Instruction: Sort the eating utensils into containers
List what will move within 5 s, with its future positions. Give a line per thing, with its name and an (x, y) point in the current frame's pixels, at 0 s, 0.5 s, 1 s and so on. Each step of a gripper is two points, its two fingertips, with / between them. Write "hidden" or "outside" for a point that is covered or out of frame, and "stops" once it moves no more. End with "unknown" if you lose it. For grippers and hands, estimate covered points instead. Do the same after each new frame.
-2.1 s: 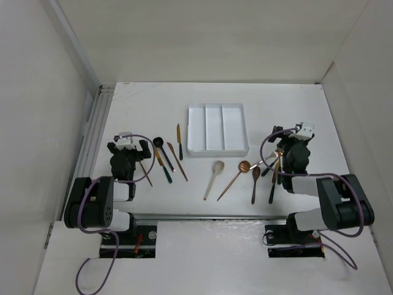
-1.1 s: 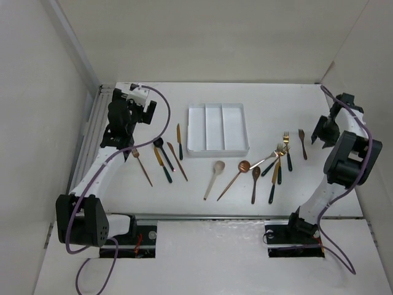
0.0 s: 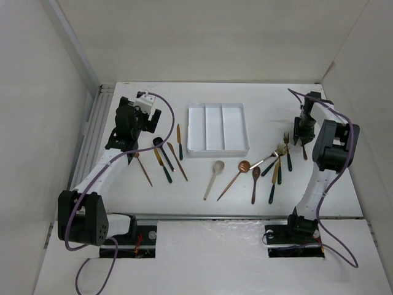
small dark brown fork: (303, 144) (304, 144) (303, 143) (303, 138) (289, 127) (236, 117) (235, 128) stops
robot's left gripper: (130, 108)/(152, 117) (130, 109)/(153, 117) (130, 109)/(152, 117) (130, 109)/(152, 117) (130, 110)/(153, 117) (130, 115)/(154, 114) (132, 120)/(154, 117) (134, 132)/(152, 127) (134, 133)/(151, 127) (132, 133)/(150, 128) (132, 136)/(150, 131)
robot's right gripper: (296, 144)/(302, 145) (300, 140)/(307, 140) (304, 146)/(304, 146) (304, 145)/(304, 145) (288, 124)/(288, 124) (237, 122)/(237, 122) (230, 125)/(244, 125) (292, 144)/(299, 147) (291, 161)/(298, 163) (290, 155)/(297, 157) (288, 159)/(291, 160)

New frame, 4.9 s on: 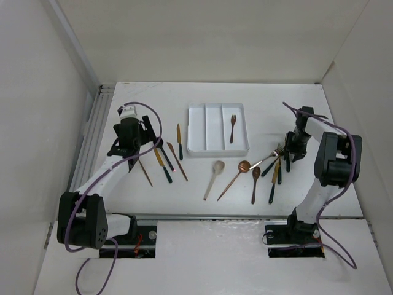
gold fork with green handle: (287, 152) (299, 151) (252, 109) (232, 130) stops
gold fork with green handle: (276, 161) (276, 161) (276, 161) (276, 161) (276, 161) (276, 161) (275, 155) (274, 132) (240, 127) (241, 130) (241, 130)
robot's right gripper: (286, 159)/(292, 161) (298, 159)/(298, 159) (253, 113)/(253, 113) (232, 136)/(234, 136) (252, 128)/(261, 130) (270, 163)/(275, 166) (270, 163)/(273, 165) (283, 150)/(283, 150) (240, 126)/(240, 126) (231, 131)/(246, 130) (280, 148)/(285, 149)

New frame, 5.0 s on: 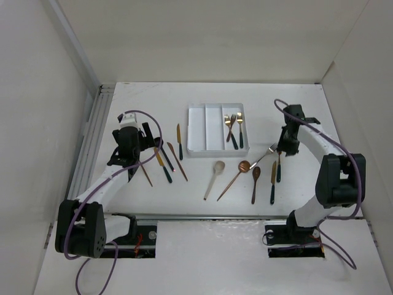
gold fork with green handle: (279, 162) (279, 162) (277, 147) (261, 119) (236, 124) (230, 130) stops
silver fork: (264, 156) (264, 156) (264, 156) (264, 156) (264, 156) (264, 156) (264, 156) (262, 154) (254, 133) (242, 124) (233, 131)
robot's right gripper: (280, 153)/(285, 155) (278, 169)/(282, 171) (283, 165)/(284, 165) (262, 125)/(263, 125) (234, 126)/(235, 127) (235, 132)/(244, 133) (261, 155)/(267, 159) (261, 154)/(261, 154) (272, 130)/(272, 130) (238, 116)/(238, 116) (230, 125)/(239, 124)

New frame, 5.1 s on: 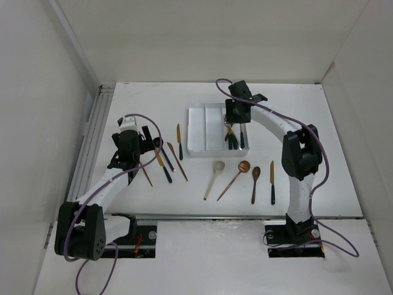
gold knife with green handle: (273, 183) (273, 183) (272, 183) (272, 183) (271, 184) (266, 186) (262, 186) (261, 184) (256, 154) (227, 116) (212, 130)
robot's right gripper: (231, 122)/(240, 122) (264, 120)/(278, 125) (267, 166)/(276, 171) (265, 171)/(274, 177) (264, 174)/(273, 180) (260, 189)/(269, 195) (252, 200)/(259, 204) (255, 200)/(255, 200) (265, 166)/(266, 166) (222, 129)/(223, 129) (211, 141)/(218, 140)

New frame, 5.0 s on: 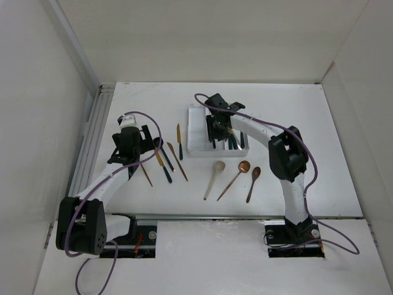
slim copper fork: (141, 166) (141, 166) (141, 166) (143, 160) (145, 134) (188, 118) (197, 123) (199, 128) stops
robot's left gripper: (130, 145)/(149, 140) (130, 147)/(139, 143) (134, 163)/(146, 158) (140, 158)/(141, 158) (139, 119)/(141, 118) (192, 108)/(193, 108) (196, 118)/(203, 117) (191, 110)/(202, 109) (167, 94)/(180, 93) (158, 102)/(170, 100) (156, 105)/(168, 103)
robot's right gripper: (211, 141)/(218, 140) (211, 135)/(220, 135) (218, 128)/(227, 128) (229, 127)/(238, 127) (232, 122)/(240, 122) (245, 132)/(253, 134) (251, 139)/(262, 142) (256, 183)/(266, 186) (248, 186)/(255, 188) (249, 183)/(252, 185) (252, 184)/(252, 184)

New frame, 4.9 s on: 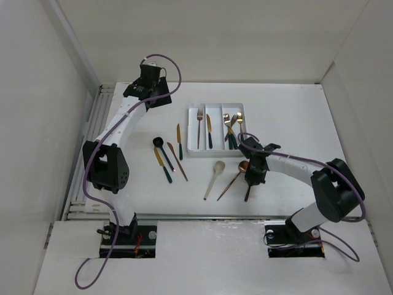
dark wooden spoon: (251, 183) (256, 176) (260, 170) (260, 170) (260, 169) (262, 171) stops
slim copper fork: (199, 128) (199, 128) (199, 128) (199, 128) (199, 128) (199, 128) (199, 128) (199, 128) (199, 127) (199, 118) (223, 107)
robot's left gripper: (155, 104)/(168, 101) (156, 107)/(169, 104) (156, 108)/(169, 105) (156, 109)/(169, 106) (198, 109)/(206, 111) (199, 121)/(205, 122) (199, 124)/(203, 124) (198, 125)/(204, 125) (200, 124)/(202, 124) (200, 116)/(202, 116) (226, 102)/(227, 102)
robot's right gripper: (250, 184)/(250, 184) (257, 173)/(257, 173) (261, 169)/(261, 169) (261, 169)/(261, 169) (261, 168)/(261, 168) (263, 170)/(263, 170) stops

